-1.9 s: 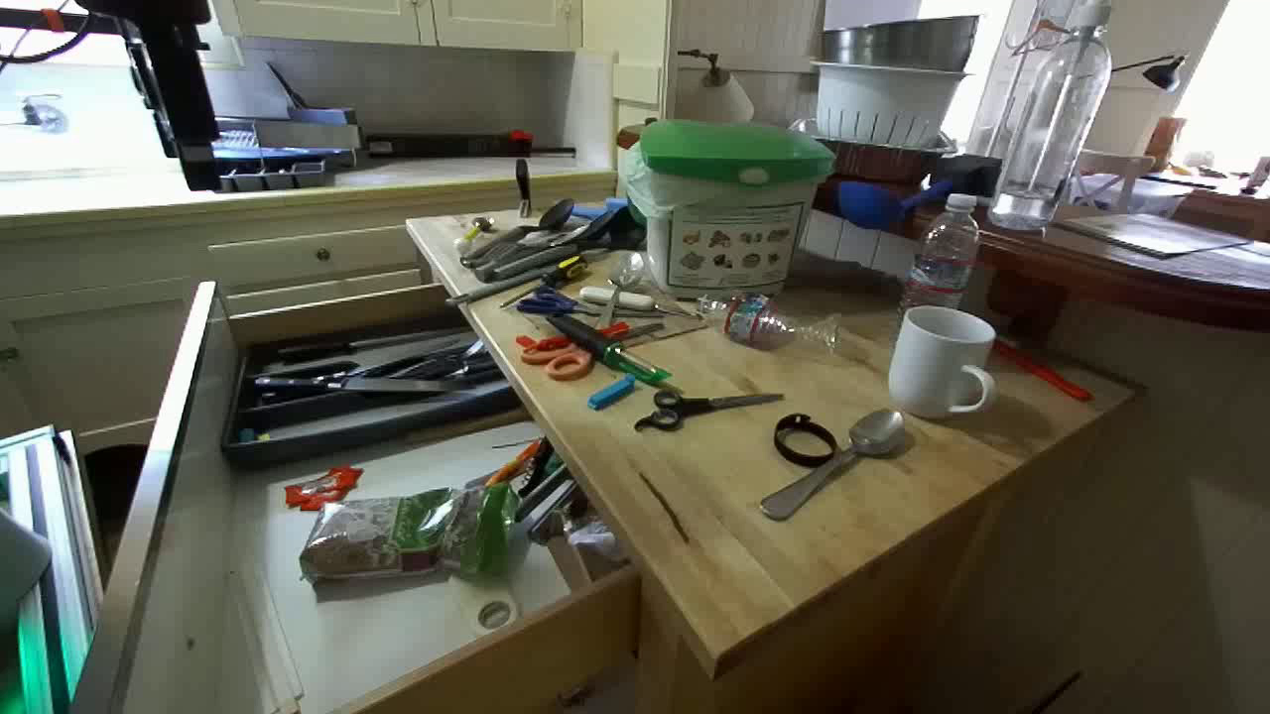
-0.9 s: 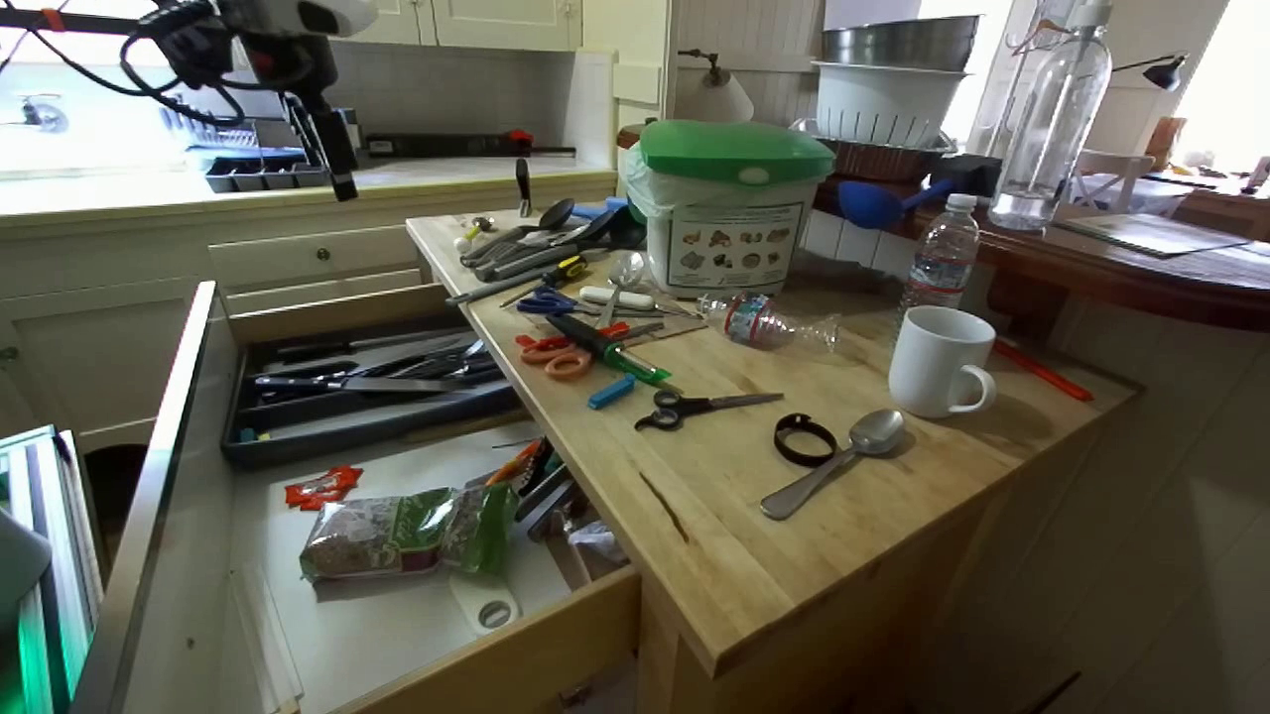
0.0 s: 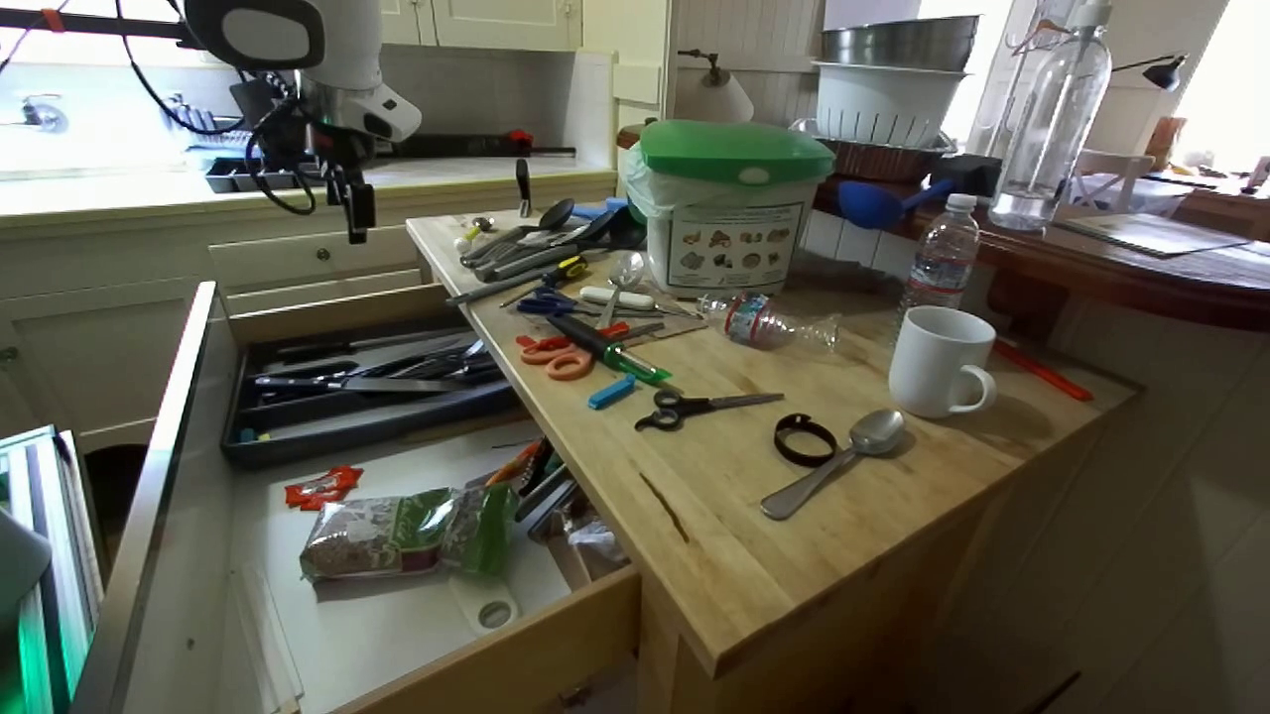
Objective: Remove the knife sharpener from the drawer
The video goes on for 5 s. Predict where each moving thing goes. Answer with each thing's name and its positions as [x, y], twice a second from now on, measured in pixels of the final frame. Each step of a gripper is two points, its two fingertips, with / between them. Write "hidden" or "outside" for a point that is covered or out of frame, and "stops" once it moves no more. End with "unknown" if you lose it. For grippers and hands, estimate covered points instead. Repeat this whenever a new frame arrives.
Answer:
gripper: [357, 243]/[336, 208] [366, 290]/[352, 251] [343, 329]/[332, 290] [332, 351]/[325, 311] [344, 352]/[337, 323] [373, 316]/[361, 294] [359, 316]/[353, 287] [336, 321]/[337, 286] [330, 322]/[330, 288] [306, 319]/[311, 286] [305, 333]/[315, 299]

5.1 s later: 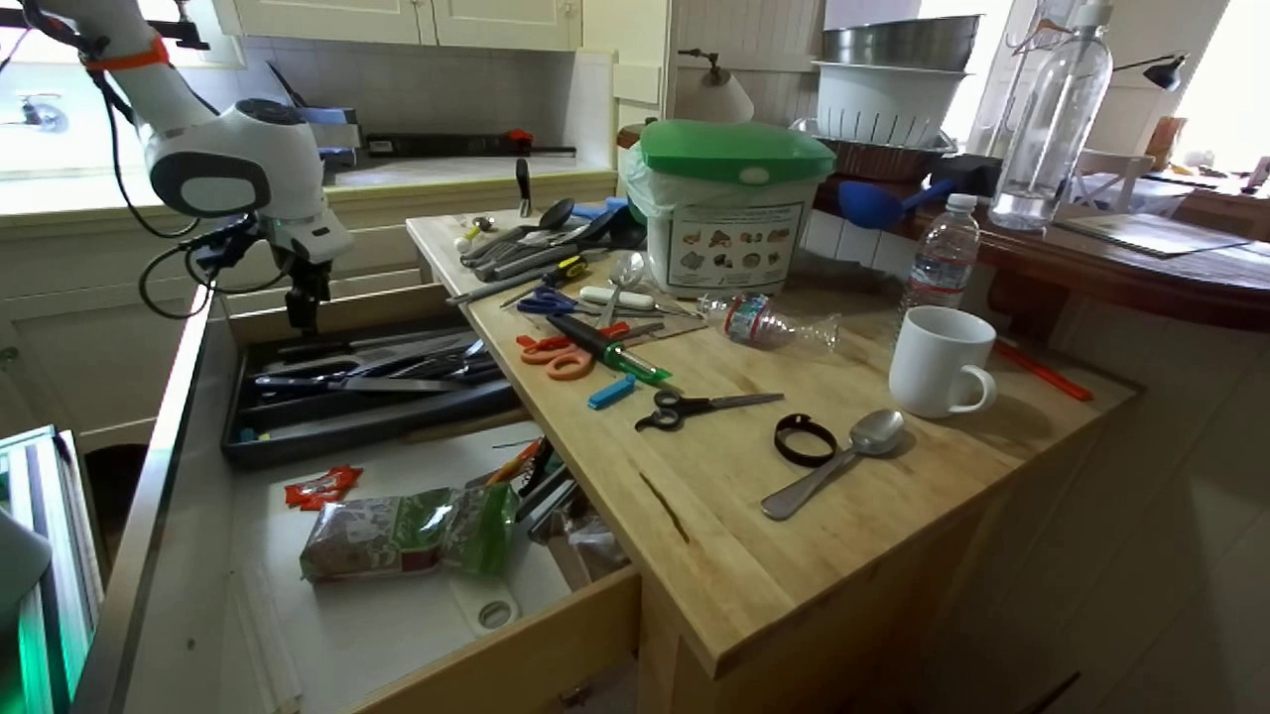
gripper: [312, 336]/[322, 302] [349, 336]/[355, 313] [343, 337]/[348, 314] [335, 345]/[341, 322] [338, 350]/[344, 328] [344, 350]/[349, 333] [348, 354]/[352, 337] [352, 347]/[354, 339] [353, 339]/[353, 339] [318, 335]/[319, 329] [306, 349]/[308, 325]

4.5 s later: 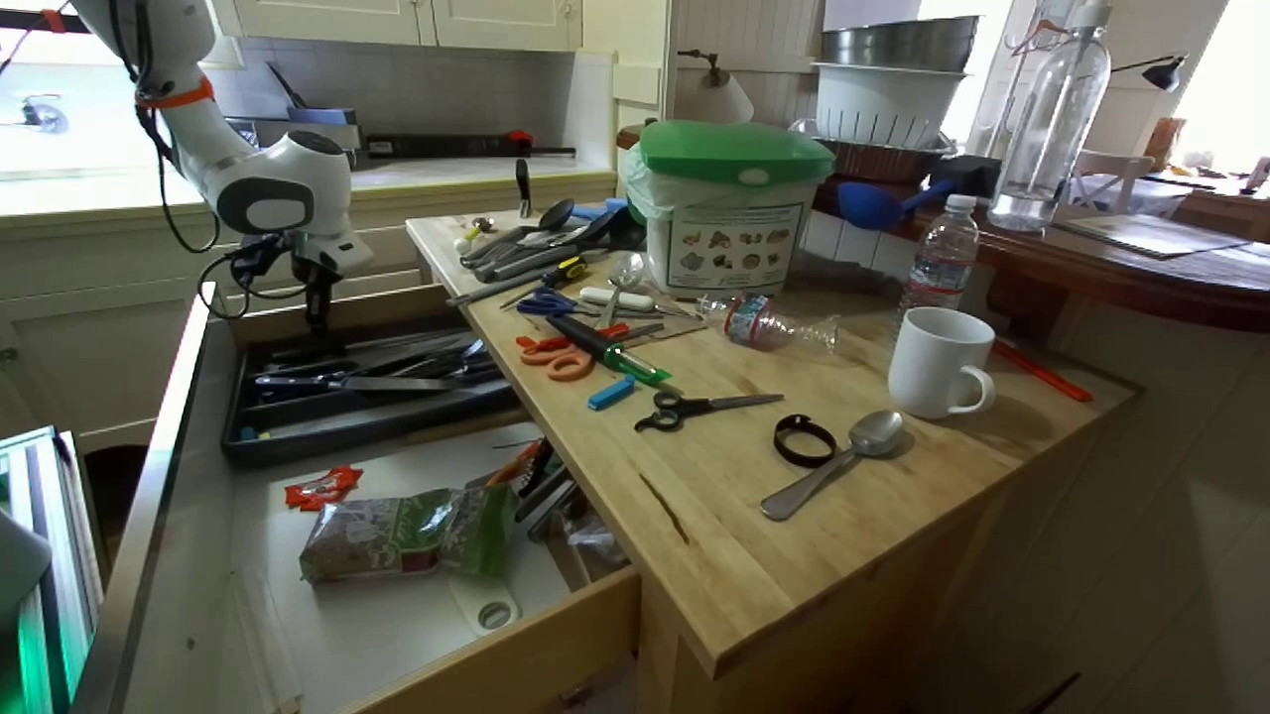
gripper: [319, 333]/[320, 329] [306, 348]/[309, 326] [324, 343]/[326, 313] [336, 342]/[338, 316] [336, 351]/[340, 324] [338, 352]/[340, 327] [338, 353]/[337, 327] [336, 358]/[329, 330] [338, 360]/[329, 335] [352, 354]/[342, 331] [349, 343]/[340, 324]

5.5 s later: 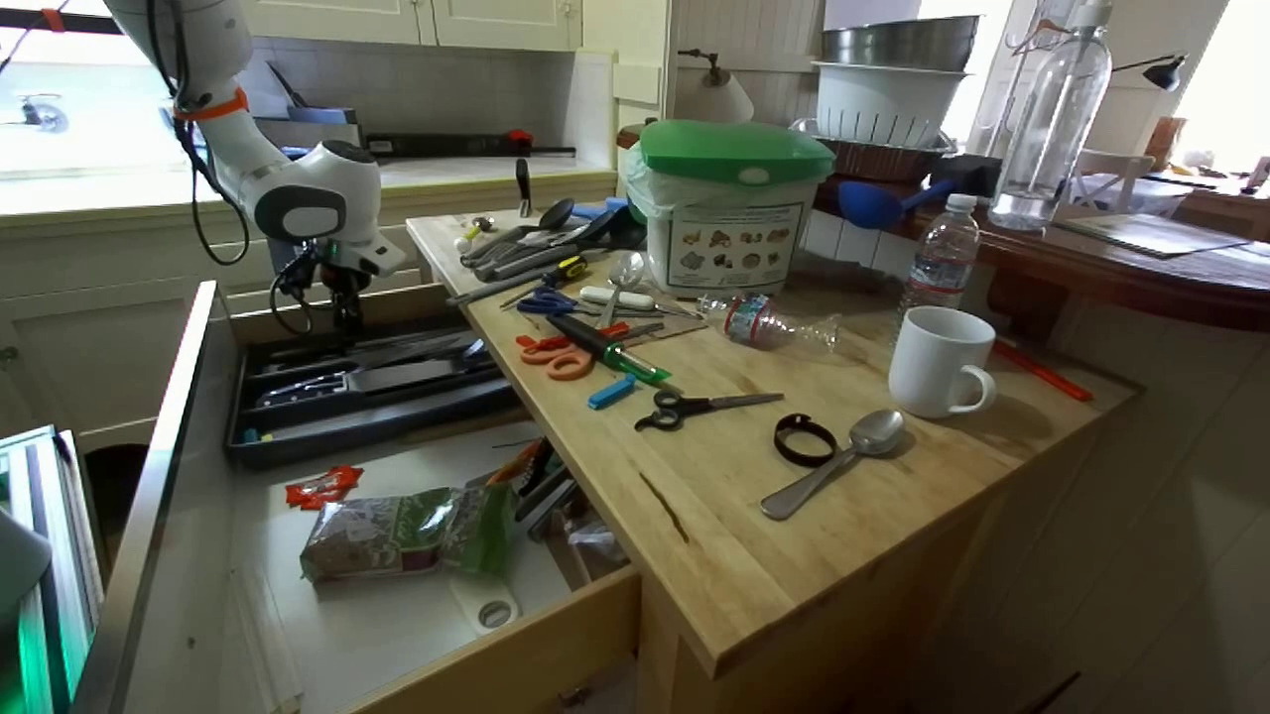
gripper: [348, 346]/[341, 327] [345, 347]/[341, 326] [344, 353]/[339, 321] [347, 351]/[342, 318] [348, 353]/[346, 327] [341, 360]/[340, 334] [345, 364]/[344, 340] [341, 359]/[339, 340] [342, 365]/[341, 348] [346, 363]/[346, 353] [357, 342]/[357, 332]

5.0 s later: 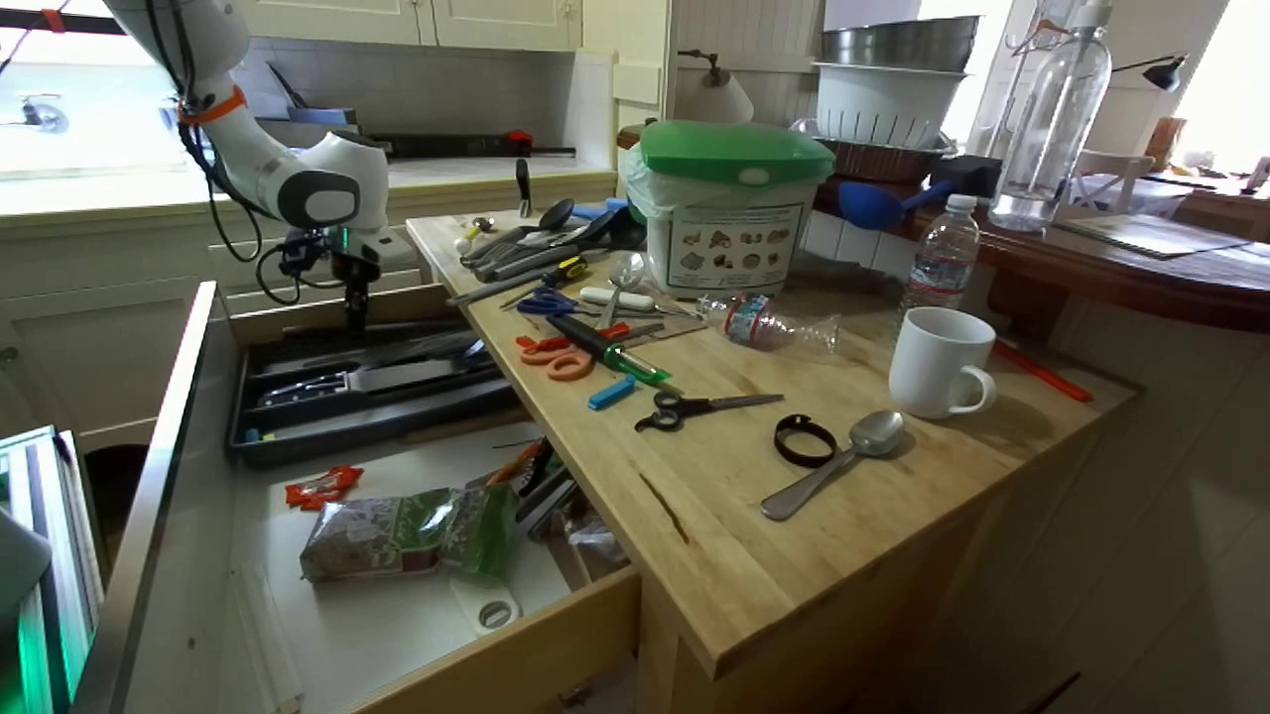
black-handled knife sharpening rod: [371, 327] [349, 304] [321, 290] [329, 268] [337, 246] [322, 230] [308, 215] [308, 190] [367, 97] [416, 48] [459, 96]
gripper: [357, 342]/[357, 332] [333, 317]/[336, 305] [307, 295]/[313, 280] [323, 260]/[327, 243] [321, 250]/[327, 233] [288, 231]/[293, 214] [273, 222]/[274, 205] [298, 199]/[292, 185] [362, 111]/[357, 97] [399, 60]/[399, 42] [435, 102]/[445, 84]

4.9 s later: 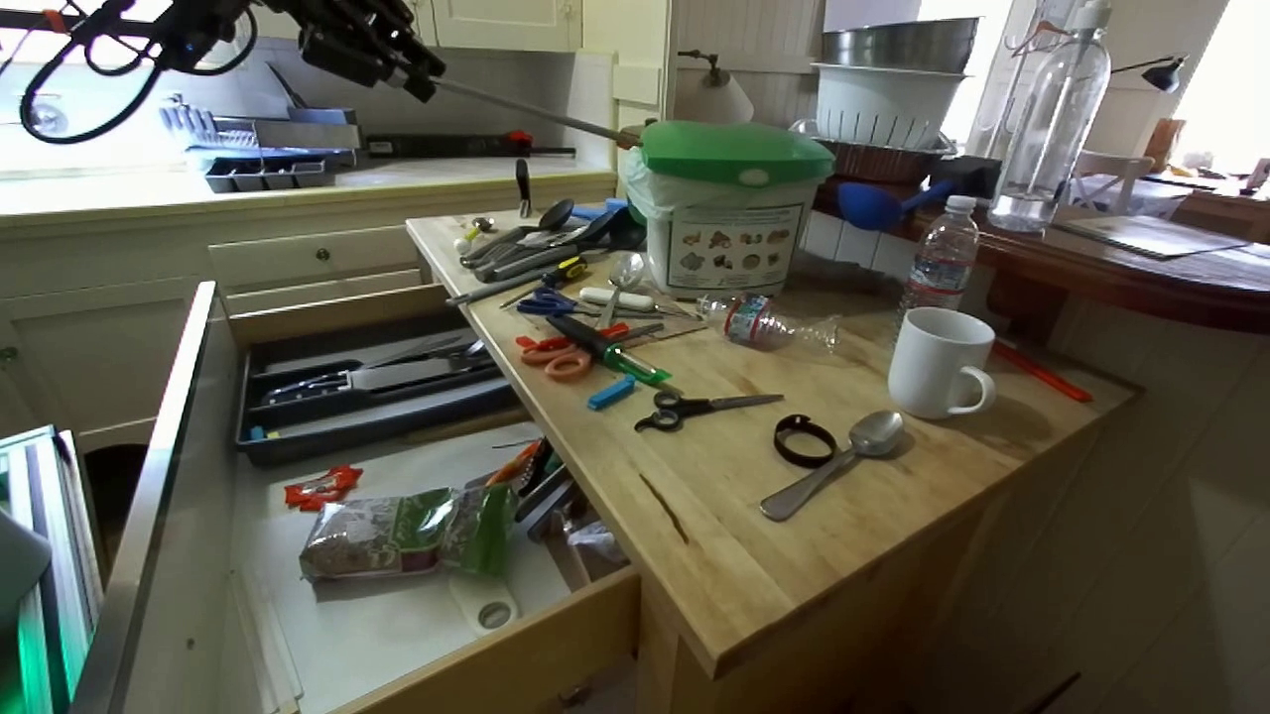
black-handled knife sharpening rod: [456, 91] [477, 121] [482, 121] [522, 134] [562, 147] [619, 186] [631, 202] [663, 250] [711, 298] [750, 337] [750, 359]
gripper: [431, 98]/[440, 79] [444, 135]/[461, 114] [445, 130]/[463, 107] [471, 114]/[489, 86] [532, 152]/[547, 123] [596, 197]/[609, 169] [605, 207]/[618, 181] [640, 247]/[653, 219] [676, 294]/[688, 267] [715, 343]/[726, 318] [706, 371]/[714, 349]

